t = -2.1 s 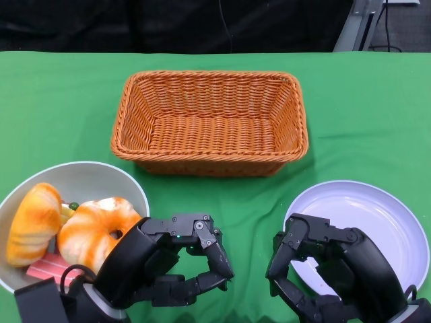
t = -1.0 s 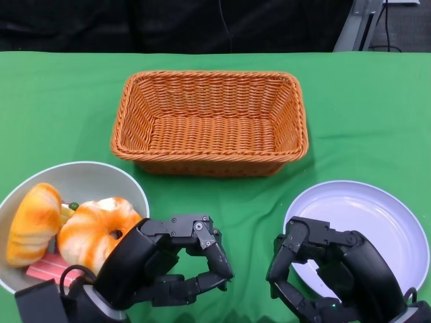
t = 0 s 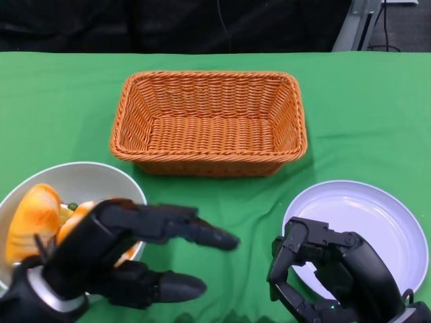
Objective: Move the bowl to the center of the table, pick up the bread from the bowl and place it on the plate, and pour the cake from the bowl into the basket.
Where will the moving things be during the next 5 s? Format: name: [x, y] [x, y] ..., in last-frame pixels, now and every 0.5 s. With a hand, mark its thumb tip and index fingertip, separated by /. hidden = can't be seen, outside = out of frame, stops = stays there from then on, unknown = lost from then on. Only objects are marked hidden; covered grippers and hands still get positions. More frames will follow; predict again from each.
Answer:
gray bowl: [69, 234] [69, 234] [69, 234] [69, 234] [69, 234] [72, 233] [85, 227] [110, 219] [126, 220] [162, 227] [187, 236]
golden ring bread: [33, 225] [33, 225] [33, 225] [33, 225] [33, 225] [36, 224] [50, 221] [76, 219] [91, 221] [126, 228] [149, 237]
orange and white striped ring bread: [100, 236] [100, 236] [100, 236] [100, 236] [100, 236] [103, 235] [117, 228] [142, 217] [156, 216] [191, 221] [215, 232]
salmon pink cake slice: hidden [55, 271] [55, 271] [55, 271] [55, 271] [58, 269] [74, 264] [102, 258] [117, 258] [152, 265] [174, 275]
yellow cake slice: [62, 217] hidden [62, 217] [62, 217] [62, 217] [64, 216] [77, 213] [98, 210] [105, 209] hidden hidden
left robot hand: [205, 287]/[238, 243] [123, 222]/[148, 139] [56, 165]/[56, 79] [25, 143]/[13, 80] [10, 157]/[0, 112] [8, 168]/[0, 138] [22, 171]/[10, 148] [46, 170]/[36, 147] [67, 175]/[59, 149] [98, 186]/[93, 160] [122, 196]/[116, 168]

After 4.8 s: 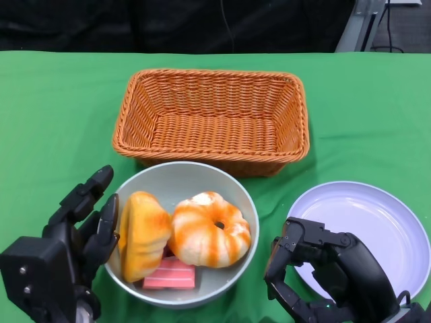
gray bowl: [182, 234] [195, 240] [198, 240] [194, 240] stops
golden ring bread: [143, 236] [157, 239] stops
orange and white striped ring bread: [209, 229] [223, 236] [227, 238] [224, 238] stops
salmon pink cake slice: [169, 273] [181, 278] stops
left robot hand: [116, 194]/[110, 167] [131, 198]/[125, 169] [131, 195]/[124, 162] [105, 168]/[88, 130] [137, 181]/[140, 162] [138, 192]/[149, 189] [130, 187]/[141, 186] [122, 178]/[131, 175] [108, 174]/[115, 170] [90, 171]/[94, 171] [84, 168]/[88, 169]
right robot hand: [273, 282]/[266, 279] [273, 282]/[266, 279] [272, 282]/[265, 279] [273, 281]/[267, 277] [277, 275]/[272, 270] [282, 258]/[276, 252] [263, 243]/[242, 217] [235, 262]/[195, 215] [216, 271]/[169, 223] [204, 268]/[157, 232] [187, 262]/[138, 232]

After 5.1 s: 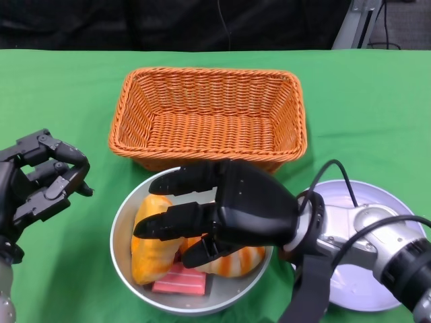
gray bowl: [192, 240] [191, 240] [188, 239] [185, 237] [184, 236] [186, 238] [188, 241] stops
golden ring bread: [156, 238] [155, 239] [154, 239] [153, 240] [152, 240] [153, 238] [155, 236] [154, 229] [160, 219] [179, 215] [199, 211]
orange and white striped ring bread: [223, 238] [223, 238] [220, 237] [216, 237] [214, 237] [216, 241] [218, 245] stops
left robot hand: [83, 168]/[87, 169] [63, 162]/[67, 160] [58, 162]/[63, 159] [53, 162]/[59, 157] [49, 162]/[56, 157] [48, 164]/[58, 159] [47, 167]/[60, 161] [45, 166]/[60, 160] [45, 162]/[60, 158] [48, 165]/[61, 160] [50, 167]/[62, 161]
right robot hand: [183, 261]/[134, 231] [184, 266]/[132, 241] [178, 264]/[127, 238] [172, 261]/[121, 236] [167, 258]/[118, 234] [166, 259]/[121, 235] [164, 259]/[124, 236] [161, 254]/[126, 232] [168, 244]/[138, 220] [192, 237]/[162, 209] [215, 229]/[186, 199]

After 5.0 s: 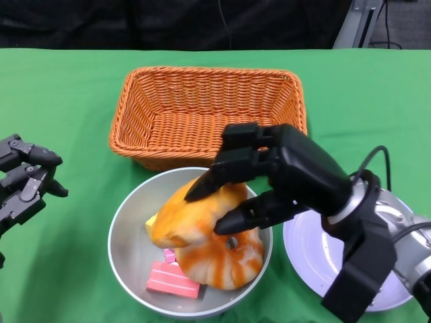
golden ring bread: [199, 211] [249, 189] [302, 183] [335, 200] [339, 205] [340, 210] [339, 217] [340, 225] [339, 226] [347, 229] [354, 235]
right robot hand: [215, 229]/[186, 199] [264, 209]/[246, 171] [312, 204]/[306, 164] [338, 223]/[332, 190] [341, 233]/[334, 206] [343, 241]/[332, 216] [344, 247]/[327, 215] [348, 251]/[322, 210] [344, 258]/[317, 207] [337, 261]/[318, 202] [333, 253]/[321, 188]

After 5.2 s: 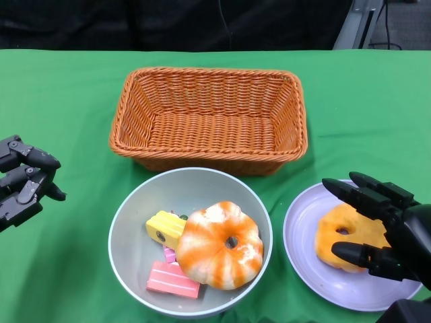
left robot hand: [48, 172]/[60, 166] [54, 172]/[65, 166] [59, 172]/[71, 166] [69, 172]/[80, 166] [79, 172]/[90, 166] [85, 173]/[96, 168] [88, 172]/[100, 167] [90, 174]/[102, 169] [91, 176]/[102, 172] [92, 179]/[102, 174] [93, 180]/[103, 176]
right robot hand: [332, 248]/[323, 181] [306, 241]/[290, 171] [280, 233]/[257, 161] [263, 240]/[230, 178] [246, 246]/[203, 196] [237, 250]/[193, 202] [241, 255]/[199, 212] [238, 254]/[197, 212] [232, 252]/[192, 210] [230, 255]/[188, 217] [230, 244]/[189, 214]

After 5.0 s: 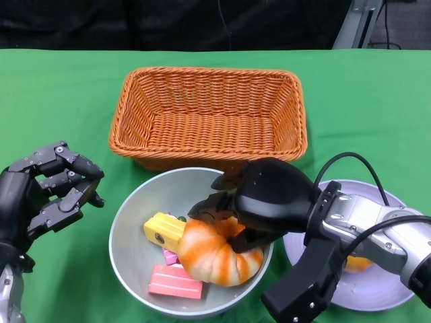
orange and white striped ring bread: [221, 244] [219, 244] [216, 245] [214, 246] [211, 238] [211, 221] [216, 205] [251, 180] [287, 182] [320, 194] [331, 225]
left robot hand: [93, 180]/[103, 176] [95, 180]/[105, 175] [97, 180]/[107, 175] [98, 181]/[108, 176] [98, 181]/[108, 176] [97, 180]/[107, 175] [96, 179]/[106, 174] [91, 178]/[101, 173] [88, 178]/[97, 174] [87, 178]/[94, 175] [84, 180]/[91, 177]
right robot hand: [230, 244]/[189, 214] [227, 243]/[185, 215] [223, 241]/[182, 218] [217, 235]/[181, 220] [214, 228]/[181, 213] [216, 210]/[183, 192] [224, 193]/[193, 172] [261, 173]/[232, 156] [298, 178]/[270, 159] [331, 190]/[304, 170] [340, 216]/[312, 196]

